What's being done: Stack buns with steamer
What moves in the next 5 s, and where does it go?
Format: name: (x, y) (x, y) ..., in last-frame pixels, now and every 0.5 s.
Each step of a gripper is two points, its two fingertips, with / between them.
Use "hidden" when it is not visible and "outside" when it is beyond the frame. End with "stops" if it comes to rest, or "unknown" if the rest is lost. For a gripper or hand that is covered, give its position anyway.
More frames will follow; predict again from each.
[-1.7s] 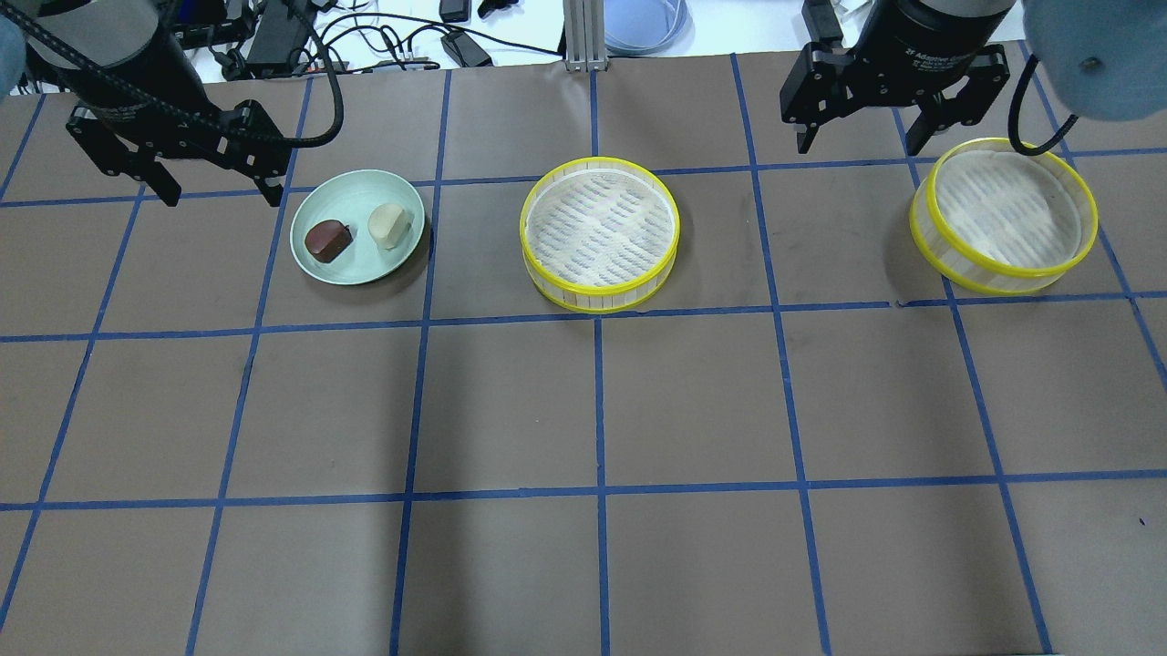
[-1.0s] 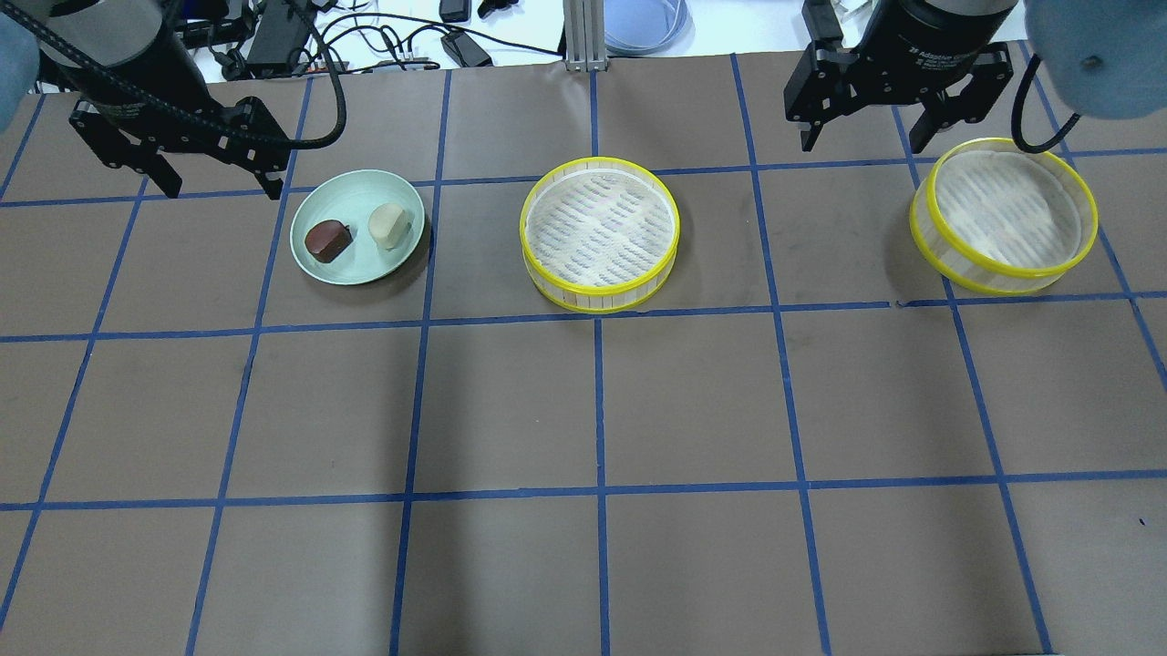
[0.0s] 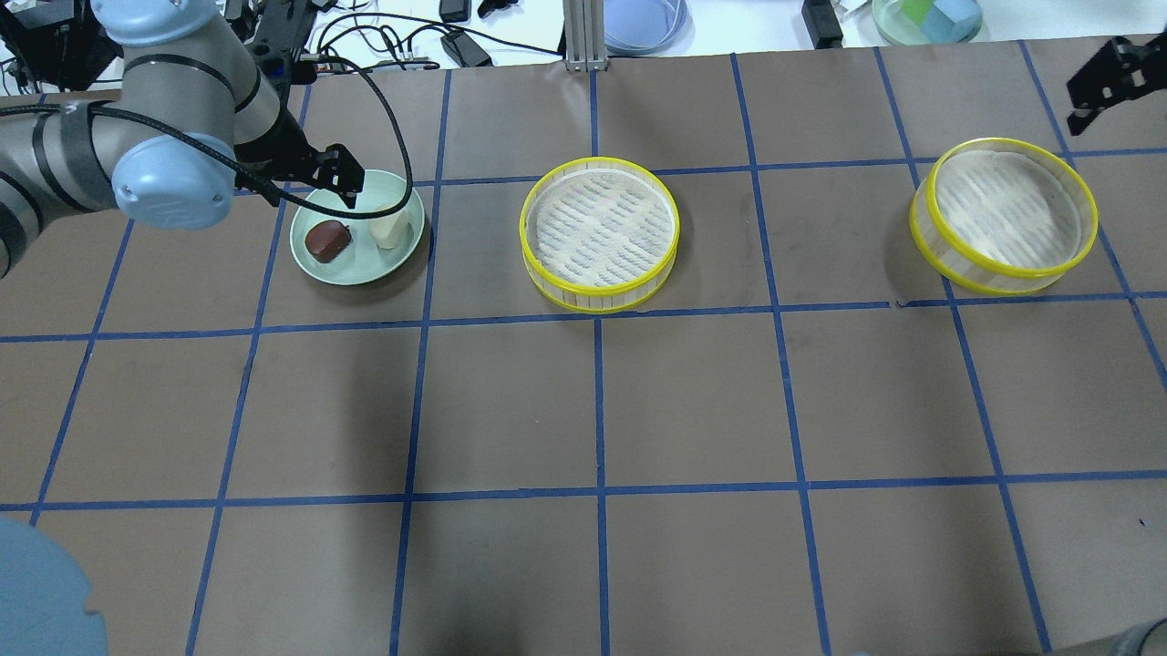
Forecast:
white bun: (388, 226) (388, 226) (388, 226) (405, 217) (478, 175) (551, 133) (555, 186) (559, 221) stops
yellow-rimmed steamer basket: (1003, 215) (1003, 215) (1003, 215) (1003, 215) (1003, 215) (1003, 215) (1005, 212) (1005, 192) (970, 152) (871, 140) (719, 153)
robot's left gripper: (282, 200)/(351, 201) (338, 218)/(395, 219) (364, 235)/(403, 238) (381, 225)/(387, 225) (423, 157)/(428, 157) (546, 153)/(550, 152) (566, 220)/(569, 220) (541, 236)/(572, 232) (482, 195)/(542, 180) (364, 178)/(425, 180) (310, 216)/(364, 233)
robot's right gripper: (1072, 128)/(1164, 126) (1142, 176)/outside (1101, 204)/(1162, 206) (1081, 204)/(1130, 208) (1066, 213)/(1107, 217) (1074, 218)/(1093, 220) (1082, 214)/(1088, 215) (1092, 175)/(1099, 175) (1083, 142)/(1090, 142) (955, 125)/(963, 125) (788, 153)/(795, 153)

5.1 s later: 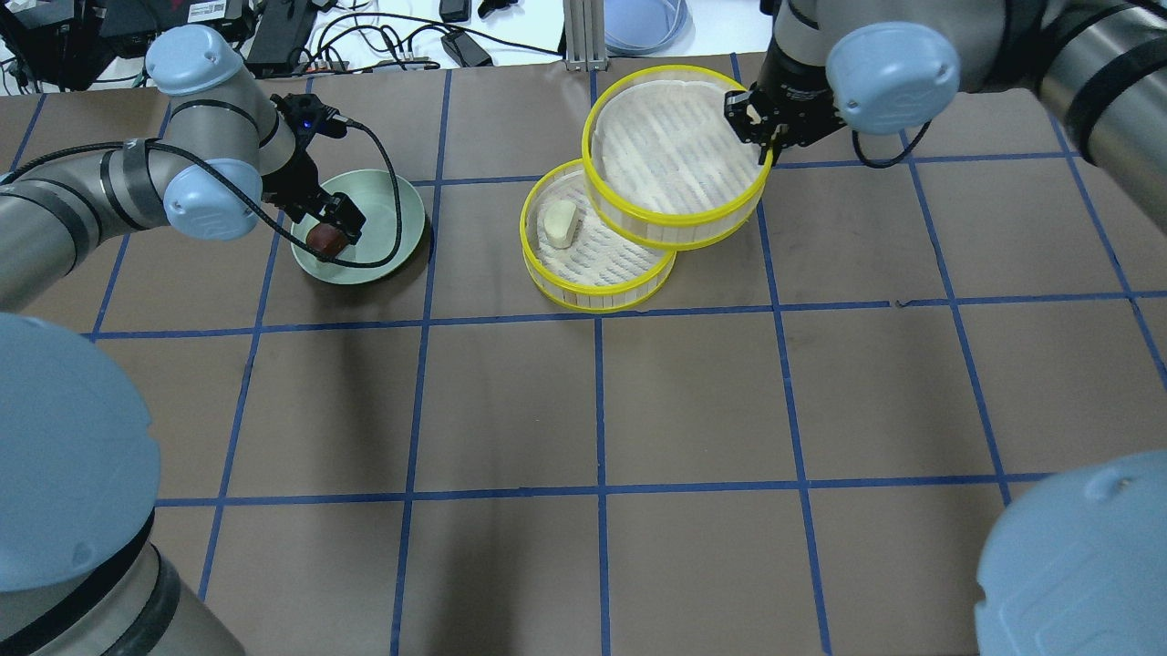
brown bun: (328, 241) (328, 241) (327, 238) (309, 186) (319, 150) (357, 144) (375, 147) (387, 148) (417, 148) (495, 160) (573, 172)
yellow-rimmed steamer basket: (677, 157) (632, 168) (594, 188) (594, 196) (596, 204) stops
robot's left gripper: (306, 223)/(357, 242) (322, 250)/(367, 268) (337, 247)/(353, 253) (322, 192)/(322, 192) (329, 159)/(329, 159) (376, 154)/(376, 154) (389, 153)/(389, 153) (399, 159)/(399, 159) (429, 154)/(429, 154) (504, 163)/(504, 163) (567, 172)/(570, 172)
robot's right gripper: (757, 162)/(764, 162) (700, 181)/(706, 182) (674, 196)/(680, 197) (673, 201)/(679, 202) (675, 215)/(681, 216) (675, 219)/(682, 220) (676, 218)/(682, 219) (672, 218)/(682, 219) (651, 200)/(703, 210) (701, 162)/(765, 173) (801, 150)/(893, 153)

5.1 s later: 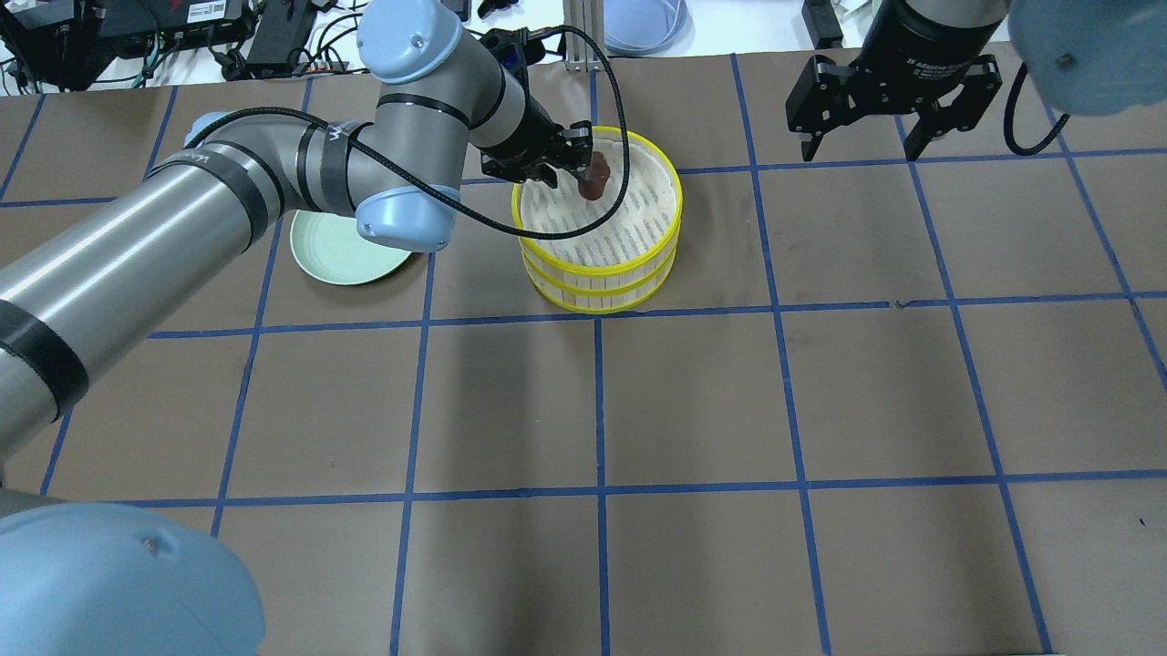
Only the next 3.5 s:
brown bun: (594, 175) (615, 185) (629, 191) stops
robot's left gripper: (565, 180)/(578, 176) (534, 181)/(596, 165) (443, 149)/(512, 138) (301, 153)/(378, 153) (242, 176)/(325, 173) (242, 181)/(326, 178) (244, 185)/(328, 182) (255, 200)/(338, 195)
robot's right gripper: (809, 154)/(903, 155) (807, 153)/(903, 154) (784, 157)/(881, 159) (771, 161)/(868, 158) (779, 154)/(876, 148) stops

